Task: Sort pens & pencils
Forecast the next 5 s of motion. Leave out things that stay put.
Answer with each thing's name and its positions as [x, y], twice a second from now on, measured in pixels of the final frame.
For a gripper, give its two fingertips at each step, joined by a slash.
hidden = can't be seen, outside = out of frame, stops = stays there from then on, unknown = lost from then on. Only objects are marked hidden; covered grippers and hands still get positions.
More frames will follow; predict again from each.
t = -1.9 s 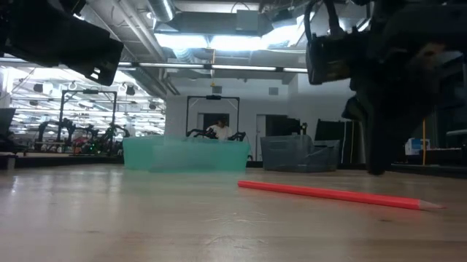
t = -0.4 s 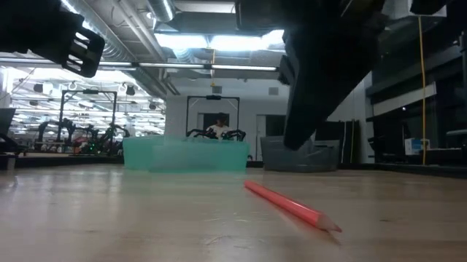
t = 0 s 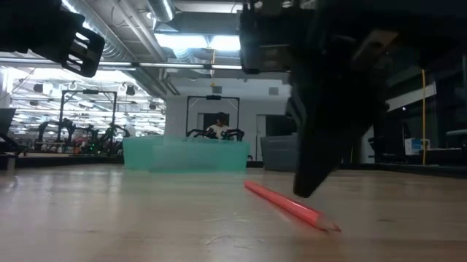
red pencil: [292, 207] [163, 200] [107, 196] [90, 195] [89, 195] [89, 195] [89, 195] [87, 194] [80, 191] [77, 187] [82, 179]
robot's left gripper: [79, 19]/[58, 6] [80, 20]/[60, 7] [82, 25]/[63, 12] [140, 96]/[136, 88] [139, 108]/[140, 100] [127, 172]/[131, 169] [140, 165]/[146, 162] [141, 167]/[148, 164] [123, 197]/[129, 197] [113, 198]/[114, 198] [120, 197]/[120, 197]
robot's right gripper: [297, 193]/[297, 193] [220, 197]/[220, 197] [262, 150]/[262, 150] [292, 147]/[292, 147] [310, 136]/[310, 135] [299, 104]/[299, 104] [304, 100]/[304, 100] [307, 99]/[307, 99] [307, 99]/[307, 99] [312, 98]/[312, 98] [312, 98]/[312, 98]

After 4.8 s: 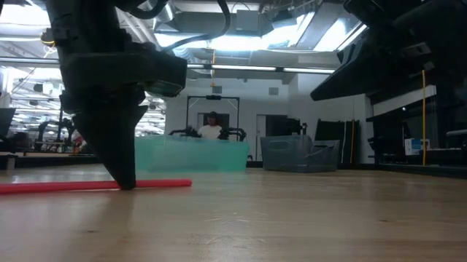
red pencil: [79, 186] [86, 168] [94, 150] [115, 113] [136, 72] [158, 42] [189, 36] [208, 42] [200, 50] [210, 71] [207, 86]
robot's left gripper: [119, 197]/[120, 197] [122, 195]/[122, 196] [137, 154]/[137, 154] [151, 106]/[151, 105] [160, 42]/[159, 41] [185, 23]/[184, 22] outside [242, 5]/[242, 4] [211, 23]/[210, 22] [219, 60]/[219, 59] [217, 77]/[217, 77]
robot's right gripper: [312, 98]/[312, 98] [312, 98]/[312, 98] [315, 103]/[315, 103] [318, 106]/[317, 106] [321, 106]/[320, 106] [327, 104]/[326, 104] [341, 99]/[341, 99] [354, 95]/[354, 95] [356, 95]/[356, 95] [354, 96]/[353, 97] [355, 99]/[354, 99]

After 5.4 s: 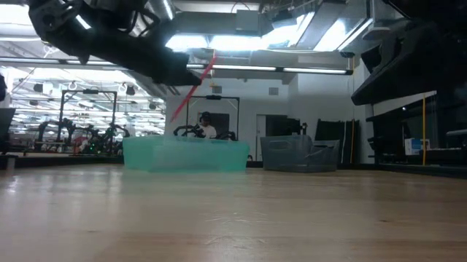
red pencil: [193, 88] [185, 105] [177, 121] [171, 135] [175, 135] [188, 140] [185, 156] [183, 165] stops
robot's left gripper: [200, 81]/[200, 82] [194, 104]/[194, 104] [187, 118]/[188, 118] [183, 137]/[183, 137] [188, 132]/[188, 132] [197, 138]/[198, 138] [197, 143]/[197, 143] [198, 142]/[198, 142] [197, 141]/[199, 141] [212, 70]/[212, 68] outside
robot's right gripper: [356, 102]/[355, 102] [348, 104]/[348, 104] [344, 105]/[344, 105] [331, 109]/[331, 109] [329, 112]/[329, 112] [324, 114]/[324, 114] [327, 119]/[327, 118] [327, 118]/[327, 118] [327, 118]/[327, 118] [319, 103]/[318, 103] outside

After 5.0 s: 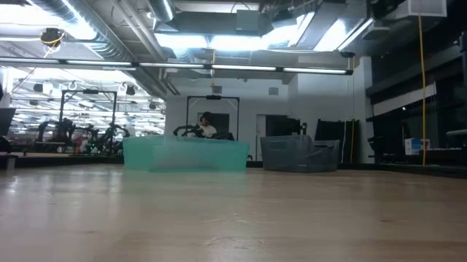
robot's left gripper: outside outside outside [51, 19]/[41, 14] [98, 56]/[92, 54] [113, 67]/[108, 66] [125, 76]/[121, 75] [133, 81]/[131, 80] stops
robot's right gripper: outside outside [429, 3]/[425, 5] [406, 56]/[403, 58] [379, 79]/[378, 79] [364, 85]/[363, 85] [359, 85]/[359, 85] stops

